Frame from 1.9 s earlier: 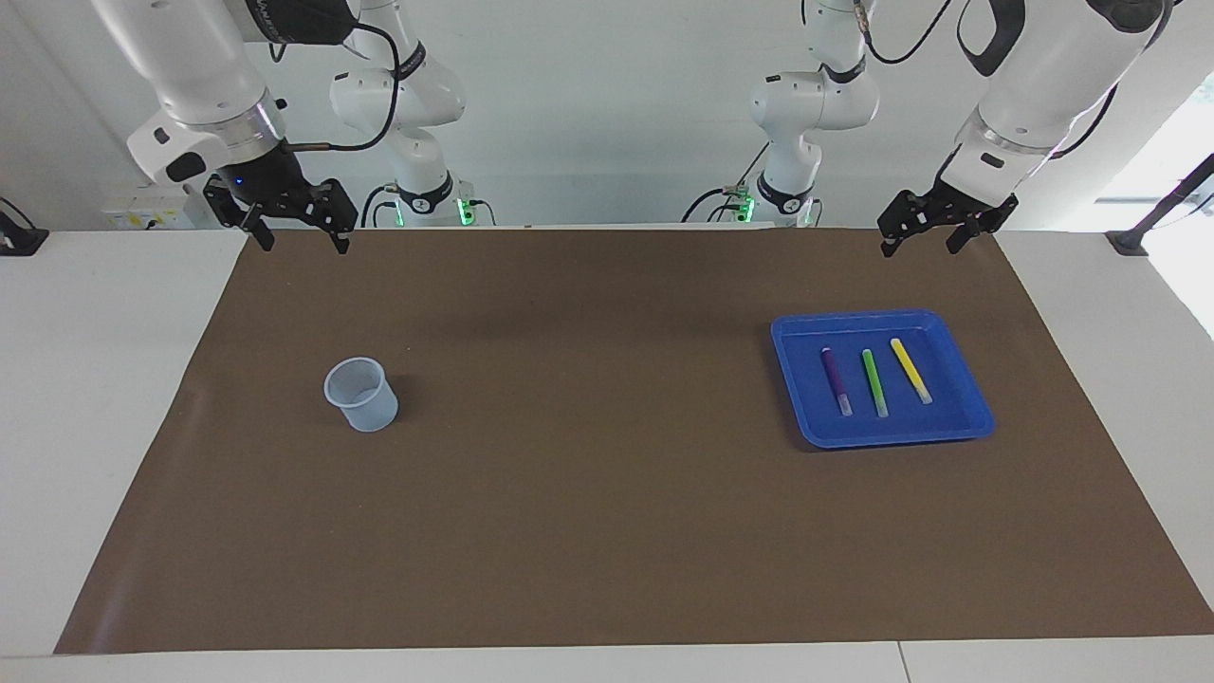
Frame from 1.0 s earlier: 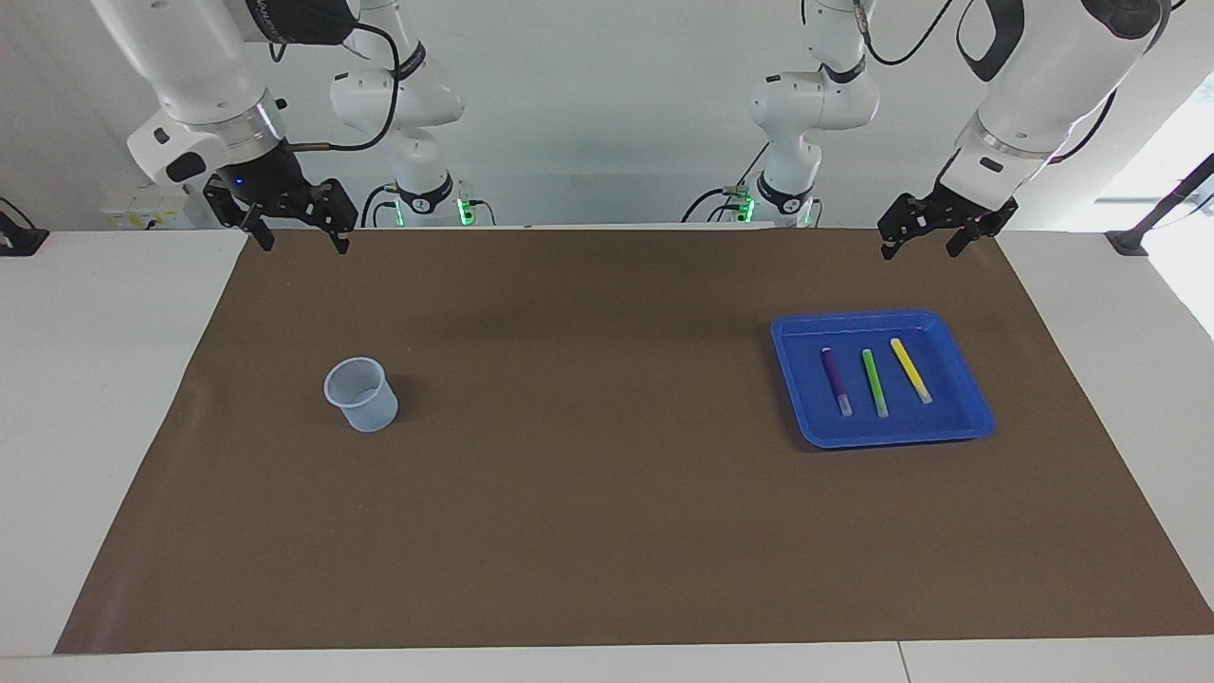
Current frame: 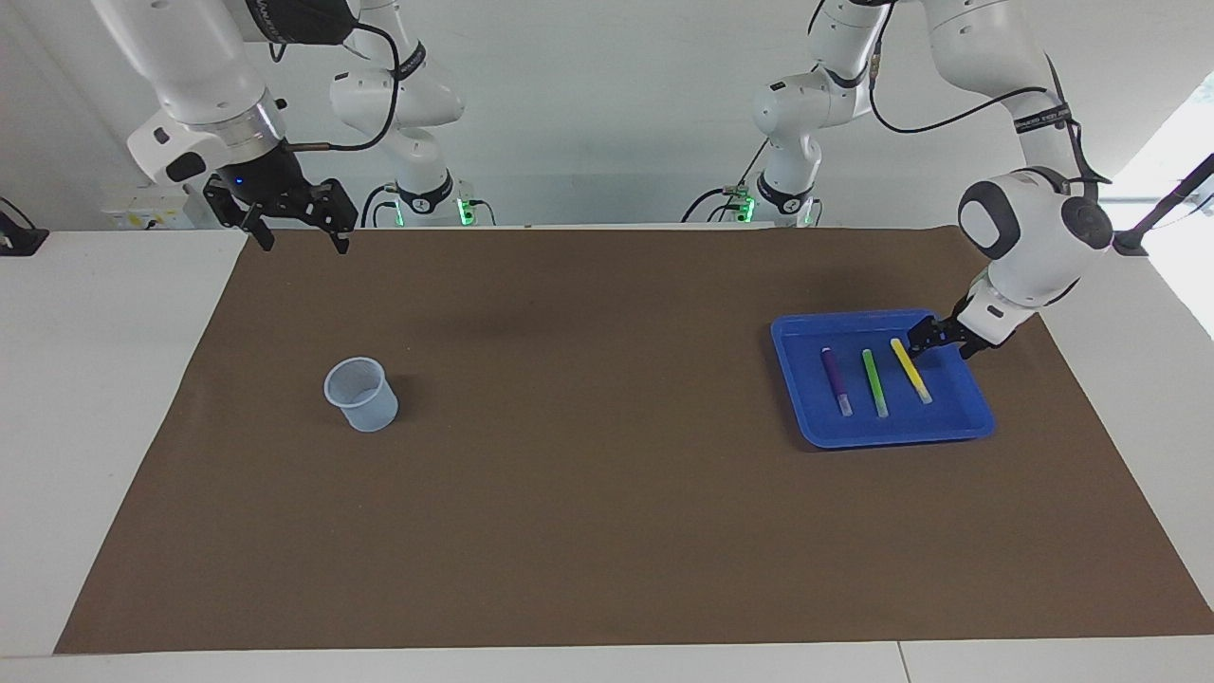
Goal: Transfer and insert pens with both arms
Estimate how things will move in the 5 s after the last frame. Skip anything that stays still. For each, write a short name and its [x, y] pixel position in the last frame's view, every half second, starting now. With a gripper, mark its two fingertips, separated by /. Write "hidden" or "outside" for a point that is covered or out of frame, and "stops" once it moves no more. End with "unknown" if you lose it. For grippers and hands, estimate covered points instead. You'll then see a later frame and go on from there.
yellow pen: [910, 370] [910, 370] [910, 370] [910, 370] [914, 370] [917, 370] [923, 359] [892, 334] [822, 294] [741, 264] [685, 248]
robot's left gripper: [918, 355]/[966, 355] [908, 371]/[951, 372] [907, 378]/[945, 379] [906, 380]/[942, 381] [916, 384]/[926, 384] [917, 384]/[926, 384] [928, 375]/[937, 374] [902, 349]/[909, 346] [835, 311]/[837, 305] [754, 278]/[753, 269] [684, 260]/[683, 251]
robot's right gripper: [271, 245]/[341, 248] [271, 245]/[341, 248] [271, 245]/[341, 248] [271, 245]/[341, 248] [271, 245]/[341, 248] [271, 245]/[341, 248] [268, 245]/[338, 248] [268, 247]/[338, 250] [344, 259]/[411, 255] [493, 241]/[548, 233] [595, 235]/[651, 222]

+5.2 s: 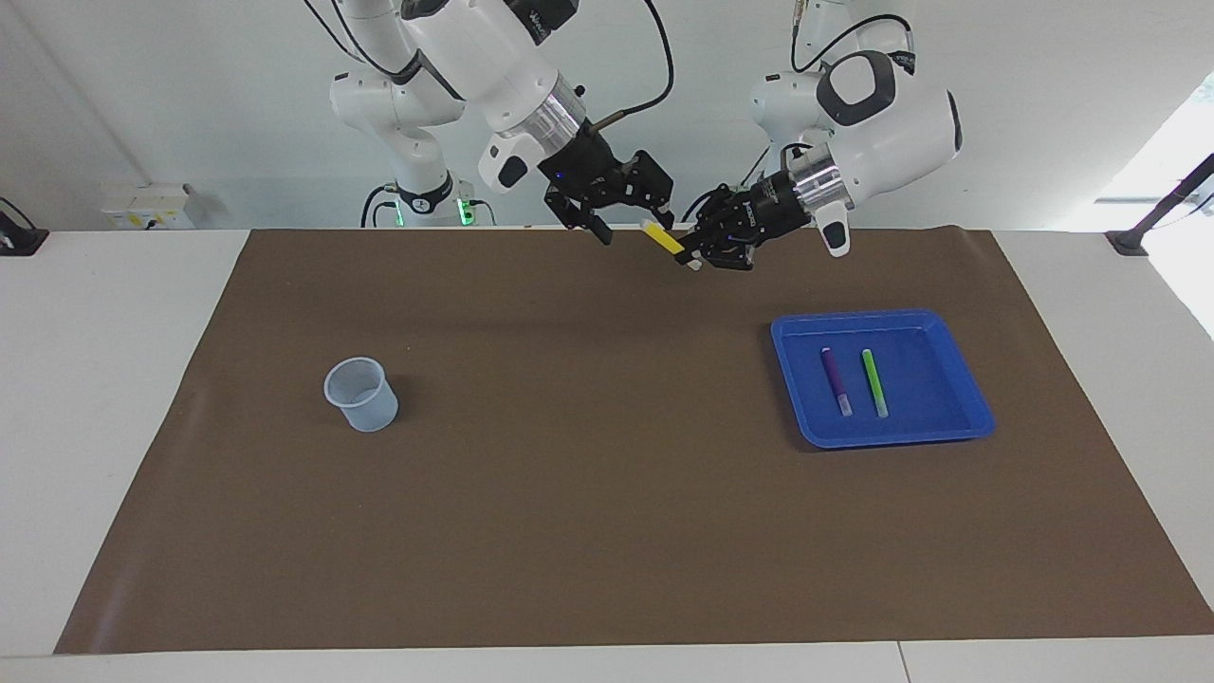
yellow pen: [671, 245] [659, 245] [660, 245] [660, 245] [654, 251] [583, 290] [460, 334] [358, 353] [340, 372] [347, 382] [348, 389]
robot's left gripper: [679, 260]/[677, 251] [667, 259]/[664, 250] [669, 260]/[666, 252] [669, 261]/[666, 253] [676, 268]/[668, 246] [714, 285]/[692, 236] [776, 307]/[758, 262] [866, 313]/[851, 274] [902, 320]/[908, 290] [889, 355]/[925, 338] [865, 377]/[909, 372]
robot's right gripper: [612, 239]/[669, 225] [624, 236]/[683, 220] [620, 244]/[674, 229] [645, 244]/[657, 241] [641, 247]/[654, 244] [579, 285]/[592, 283] [430, 336]/[442, 335] [327, 353]/[340, 351] [323, 368]/[335, 367] [330, 379]/[342, 378] [332, 385]/[344, 384]

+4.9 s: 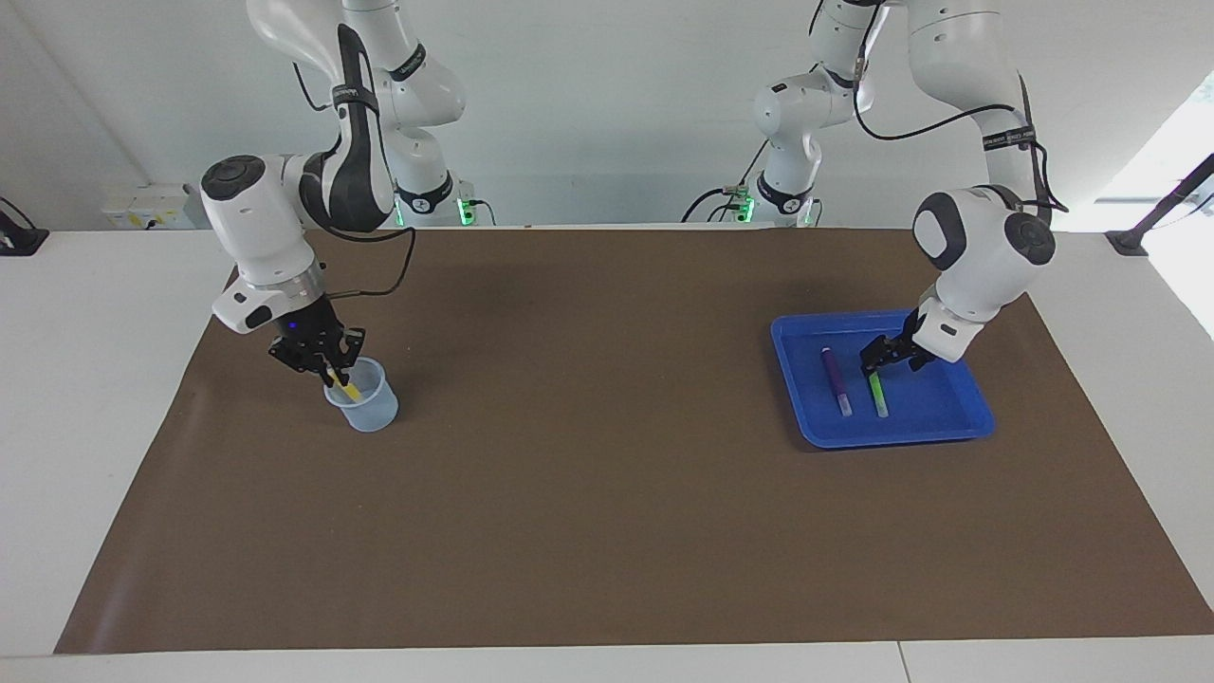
green pen: [874, 383] [874, 383] [876, 383] [883, 383] [894, 374] [883, 344] [824, 306] [750, 268] [663, 251] [649, 250] [650, 252]
robot's left gripper: [870, 374]/[914, 368] [860, 380]/[897, 379] [866, 384]/[888, 384] [876, 385]/[884, 385] [893, 375]/[902, 375] [883, 349]/[889, 346] [818, 309]/[820, 302] [747, 273]/[746, 265] [662, 257]/[661, 248] [646, 256]/[644, 248] [648, 259]/[646, 250]
robot's right gripper: [332, 384]/[344, 383] [317, 385]/[356, 381] [291, 378]/[351, 372] [264, 342]/[329, 342] [281, 307]/[349, 310] [284, 303]/[352, 306] [283, 300]/[352, 303] [342, 298]/[407, 293] [496, 275]/[556, 261] [571, 250]/[631, 231] [599, 237]/[658, 215]

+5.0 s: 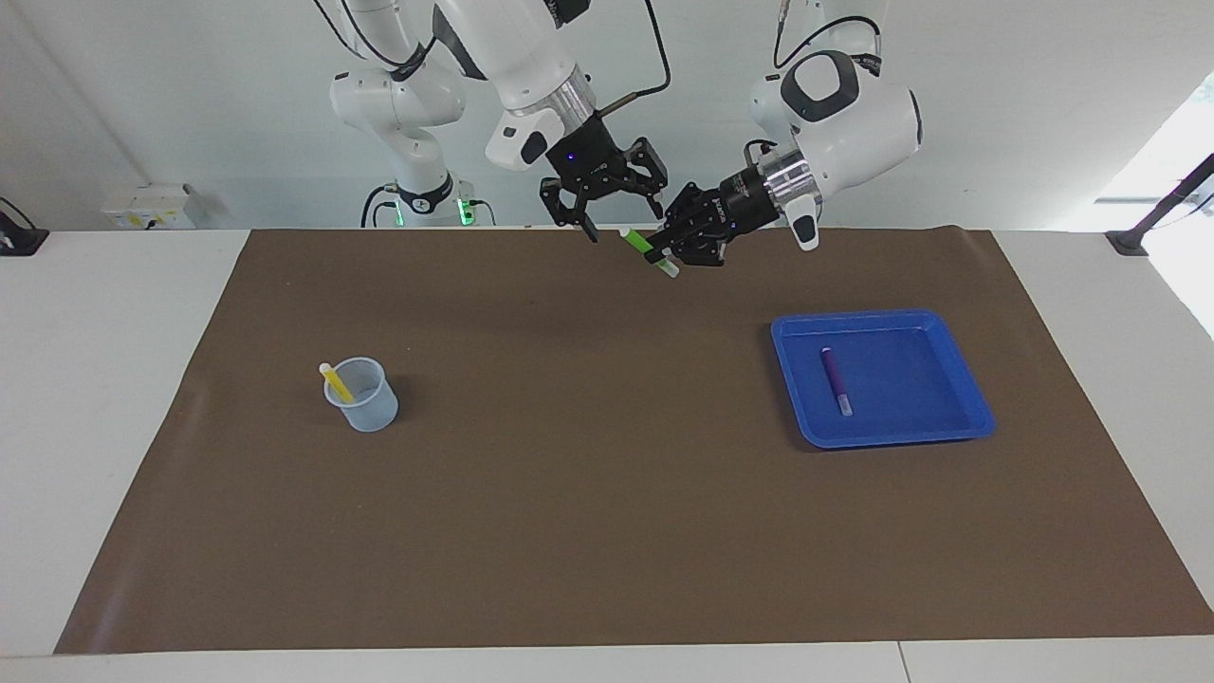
green pen: [651, 252] [653, 254] [653, 256] [653, 256] [633, 269] [548, 319] [398, 357] [353, 365] [356, 373] [365, 378] [368, 383]
robot's left gripper: [648, 259]/[646, 250] [651, 261]/[648, 252] [652, 263]/[649, 254] [652, 264]/[649, 255] [663, 276]/[649, 238] [705, 295]/[680, 245] [772, 319]/[751, 275] [846, 326]/[829, 285] [851, 335]/[862, 305] [842, 353]/[881, 341] [817, 369]/[862, 366]
robot's right gripper: [599, 237]/[658, 216] [605, 244]/[658, 224] [627, 243]/[643, 237] [631, 242]/[643, 238] [625, 247]/[637, 243] [533, 303]/[545, 300] [384, 340]/[398, 339] [334, 347]/[347, 346] [342, 355]/[354, 354] [348, 361]/[359, 360] [353, 368]/[364, 367]

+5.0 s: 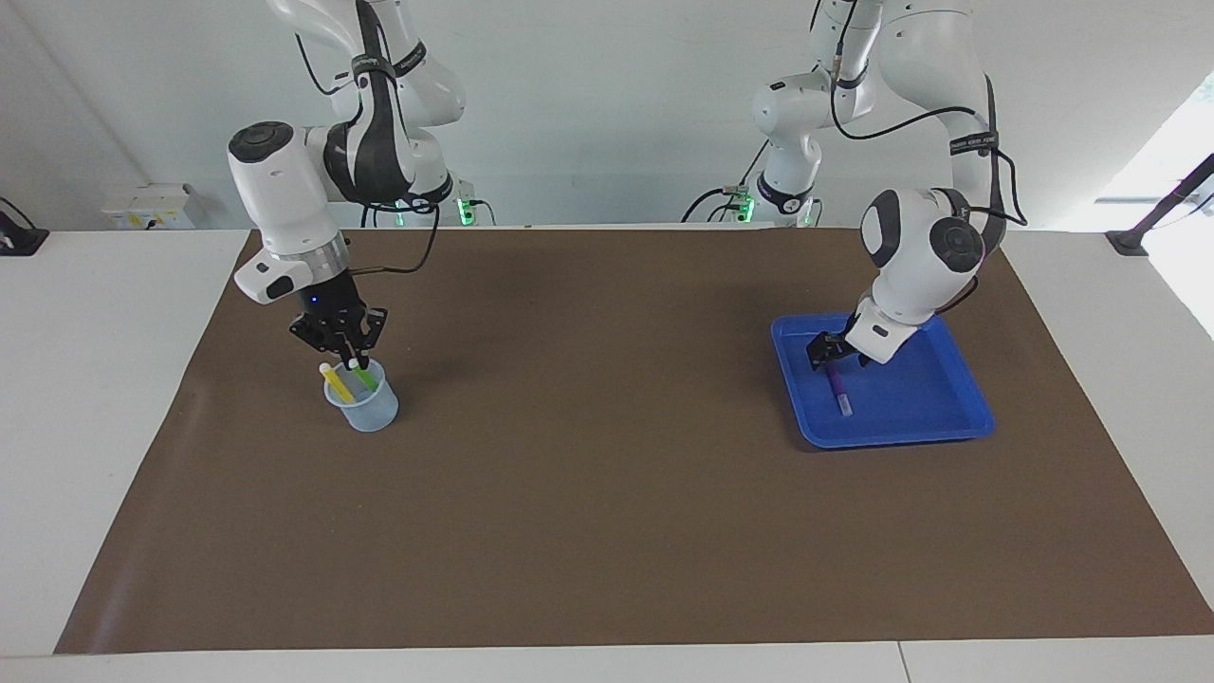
purple pen: [837, 381] [837, 381] [837, 381] [837, 381] [837, 381] [840, 381] [852, 378] [861, 363] [836, 321] [768, 275] [684, 243]
robot's left gripper: [817, 369]/[862, 365] [816, 381]/[854, 380] [821, 389]/[859, 387] [830, 393]/[855, 391] [835, 395]/[855, 394] [840, 395]/[848, 394] [848, 394]/[856, 393] [866, 380]/[874, 379] [844, 336]/[850, 332] [778, 289]/[778, 282] [697, 259]/[697, 251]
robot's right gripper: [353, 368]/[364, 367] [355, 369]/[366, 368] [358, 368]/[369, 367] [359, 368]/[370, 367] [344, 368]/[384, 363] [329, 366]/[388, 359] [295, 340]/[360, 335] [271, 315]/[339, 315] [267, 279]/[336, 282] [266, 260]/[335, 262] [350, 249]/[412, 246]

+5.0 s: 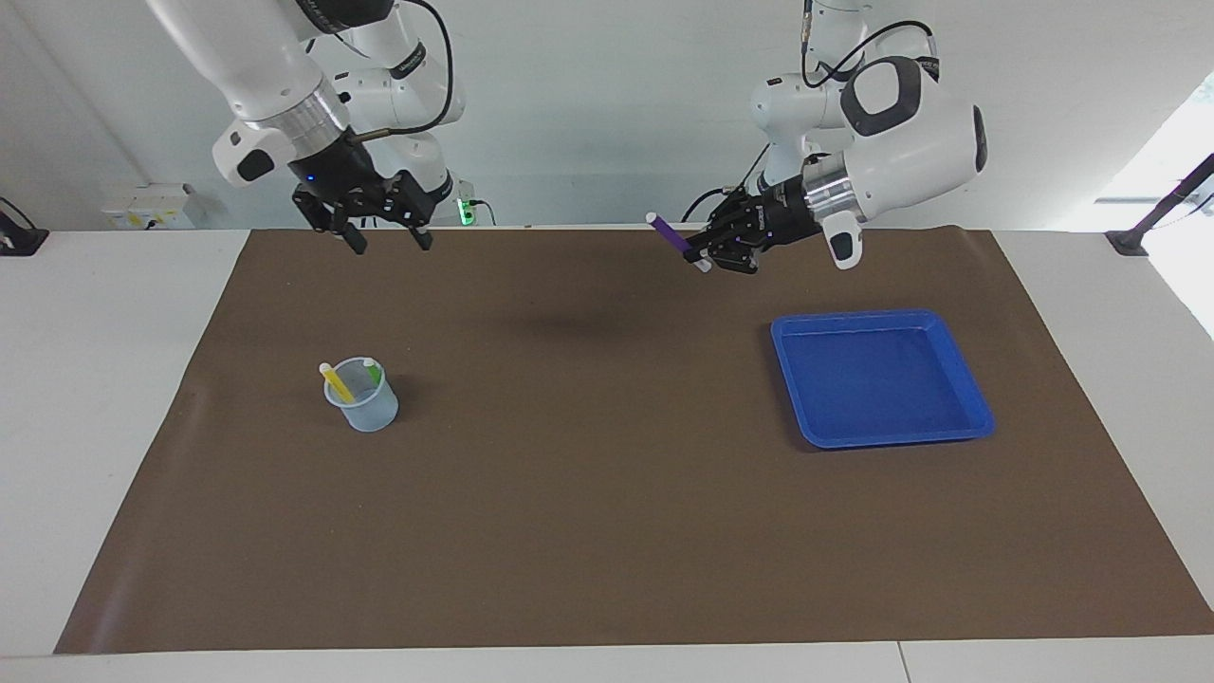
purple pen: [677, 241] [626, 254] [630, 258] [632, 262] [632, 263] [632, 264] [632, 264] [603, 283] [491, 333] [355, 368] [343, 366]
robot's left gripper: [690, 258]/[690, 250] [638, 268]/[636, 260] [642, 273]/[639, 265] [645, 277]/[642, 268] [645, 279]/[642, 271] [643, 279]/[639, 270] [644, 279]/[640, 271] [654, 291]/[639, 258] [711, 320]/[682, 273] [784, 343]/[758, 301] [796, 311]/[813, 279]
robot's right gripper: [364, 249]/[425, 245] [517, 236]/[577, 222] [564, 247]/[624, 231] [573, 260]/[632, 242] [597, 256]/[635, 244] [607, 263]/[633, 254] [613, 264]/[625, 260] [599, 273]/[611, 269] [483, 331]/[496, 328] [338, 364]/[352, 361] [322, 356]/[336, 354]

